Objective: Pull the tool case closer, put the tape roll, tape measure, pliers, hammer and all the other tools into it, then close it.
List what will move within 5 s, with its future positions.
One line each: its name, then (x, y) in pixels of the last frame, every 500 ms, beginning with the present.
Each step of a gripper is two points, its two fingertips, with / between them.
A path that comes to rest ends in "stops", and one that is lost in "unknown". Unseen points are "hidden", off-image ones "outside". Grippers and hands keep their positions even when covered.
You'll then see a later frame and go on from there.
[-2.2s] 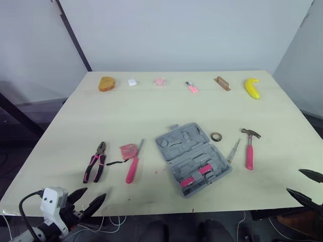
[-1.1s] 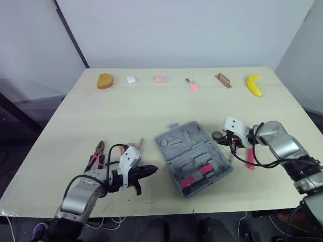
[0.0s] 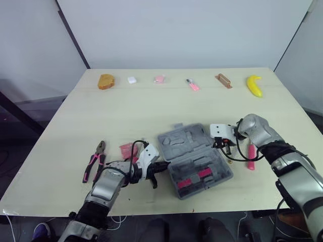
grey tool case: (193, 161) (191, 163) (189, 166) (188, 168) (193, 169) (194, 171) (195, 174) (193, 178) (192, 184) (192, 188) (193, 188)
left gripper: (170, 162)/(171, 164) (167, 162)/(168, 164) (165, 162)/(166, 163) (164, 162)/(165, 164) (168, 163)/(169, 165) (168, 165)/(170, 167) (168, 168)/(170, 170) (166, 171)/(168, 173) (165, 177)/(167, 179) (165, 182)/(166, 183) (162, 181)/(163, 183)
right gripper: (213, 145)/(212, 147) (212, 152)/(211, 153) (212, 158)/(211, 159) (212, 163)/(211, 165) (216, 164)/(215, 166) (218, 166)/(217, 168) (218, 169)/(217, 171) (217, 173)/(216, 174) (217, 178)/(216, 179) (217, 180)/(216, 182) (219, 176)/(218, 178)

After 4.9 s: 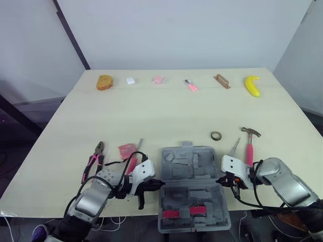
black tape roll: (217, 137) (217, 137) (217, 137) (217, 137) (217, 137) (217, 137) (212, 134) (182, 141) (161, 153) (163, 157) (163, 158)
left gripper: (165, 182)/(166, 184) (142, 177)/(148, 181) (101, 174)/(116, 183) (99, 170)/(114, 179) (145, 141)/(156, 158) (150, 139)/(159, 160) (149, 140)/(159, 160) (132, 149)/(143, 165) (117, 158)/(129, 171) (116, 159)/(129, 173) (117, 163)/(129, 177)
right gripper: (217, 180)/(216, 182) (241, 172)/(236, 178) (289, 177)/(275, 192) (289, 169)/(275, 183) (238, 123)/(229, 140) (215, 131)/(213, 142) (209, 130)/(208, 139) (180, 137)/(179, 146) (159, 149)/(159, 159) (159, 151)/(158, 160) (156, 149)/(154, 156)

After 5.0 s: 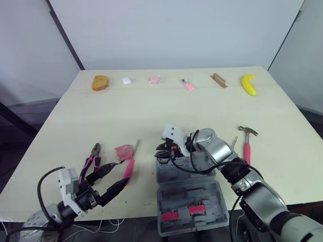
pink tape measure: (129, 152) (129, 152) (129, 152) (129, 152) (129, 152) (129, 152) (129, 152) (129, 152) (129, 152) (128, 153) (124, 160)
left gripper: (117, 163)/(129, 177) (125, 157)/(139, 171) (127, 155)/(141, 169) (125, 153)/(142, 165) (133, 143)/(146, 153) (103, 174)/(119, 183) (92, 177)/(108, 185) (106, 154)/(120, 166) (114, 156)/(123, 167) (123, 164)/(125, 165) (118, 171)/(123, 172)
right gripper: (156, 149)/(154, 156) (157, 154)/(156, 159) (166, 140)/(164, 147) (211, 151)/(204, 166) (234, 156)/(224, 174) (274, 179)/(261, 196) (280, 178)/(267, 196) (228, 154)/(225, 183) (225, 156)/(222, 184) (224, 157)/(220, 186) (222, 158)/(219, 188)

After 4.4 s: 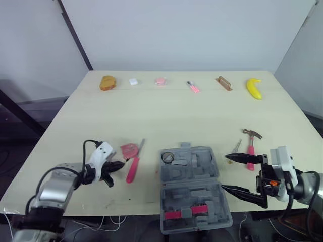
pink tape measure: (129, 152) (125, 159) (121, 166) (117, 173) (117, 175) (117, 177) (117, 178) (116, 180) (116, 182) (116, 182) (128, 165)
left gripper: (124, 162)/(126, 164) (119, 169)/(123, 171) (115, 176)/(121, 178) (111, 184)/(119, 185) (111, 181)/(119, 186) (112, 179)/(119, 188) (113, 177)/(119, 189) (114, 175)/(119, 191) (115, 173)/(119, 192) (115, 173)/(119, 192) (126, 155)/(130, 175)
right gripper: (224, 156)/(221, 186) (223, 157)/(220, 187) (221, 159)/(219, 189) (220, 160)/(218, 191) (219, 159)/(217, 191) (218, 158)/(217, 192) (217, 156)/(217, 192) (216, 155)/(216, 192) (215, 154)/(216, 193) (212, 155)/(214, 193) (200, 143)/(195, 167)

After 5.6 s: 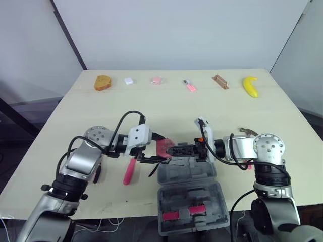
pink tape measure: (166, 149) (200, 160) (235, 172) (245, 178) (241, 180) (241, 178) (242, 178) (243, 178) (239, 173) (221, 151) (207, 155)
left gripper: (166, 138)/(168, 159) (167, 141)/(170, 164) (168, 144)/(172, 168) (166, 152)/(167, 178) (160, 160)/(158, 190) (151, 164)/(151, 191) (148, 165)/(148, 192) (150, 164)/(150, 192) (152, 160)/(152, 188) (147, 155)/(151, 179) (137, 155)/(144, 177)
right gripper: (167, 150)/(166, 152) (201, 160)/(200, 163) (235, 171)/(234, 174) (244, 177)/(243, 179) (238, 178)/(237, 180) (246, 168)/(243, 183) (246, 165)/(247, 189) (238, 168)/(244, 190) (235, 163)/(239, 182) (217, 141)/(219, 160) (203, 147)/(206, 163)

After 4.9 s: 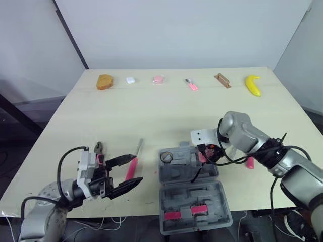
left gripper: (137, 156)/(143, 177) (137, 154)/(145, 175) (142, 150)/(150, 171) (147, 146)/(154, 167) (146, 148)/(152, 169) (148, 147)/(155, 168) (148, 150)/(155, 171) (135, 152)/(147, 164) (97, 179)/(116, 187) (97, 175)/(113, 182) (107, 157)/(121, 164)
right gripper: (203, 147)/(206, 163) (201, 150)/(204, 166) (201, 145)/(201, 161) (199, 141)/(196, 153) (197, 147)/(196, 152) (198, 148)/(198, 153) (202, 153)/(201, 158) (210, 146)/(208, 150) (269, 176)/(255, 190) (274, 176)/(258, 191) (258, 163)/(245, 181)

